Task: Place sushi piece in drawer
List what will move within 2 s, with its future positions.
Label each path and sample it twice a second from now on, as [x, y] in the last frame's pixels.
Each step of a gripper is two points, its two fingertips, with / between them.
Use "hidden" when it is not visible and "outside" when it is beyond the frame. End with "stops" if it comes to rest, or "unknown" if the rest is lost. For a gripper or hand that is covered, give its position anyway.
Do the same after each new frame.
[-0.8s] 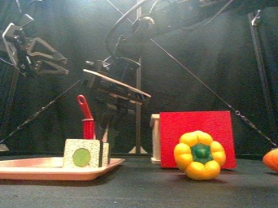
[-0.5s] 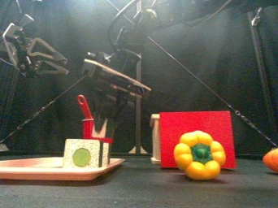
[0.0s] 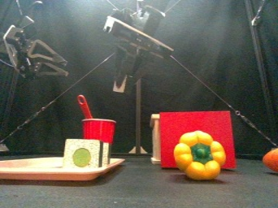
sushi roll piece: [123, 84] [158, 96] [184, 105] stops
right gripper: [119, 86]/[129, 88] [153, 99]/[164, 100] [179, 109]/[191, 109] stops

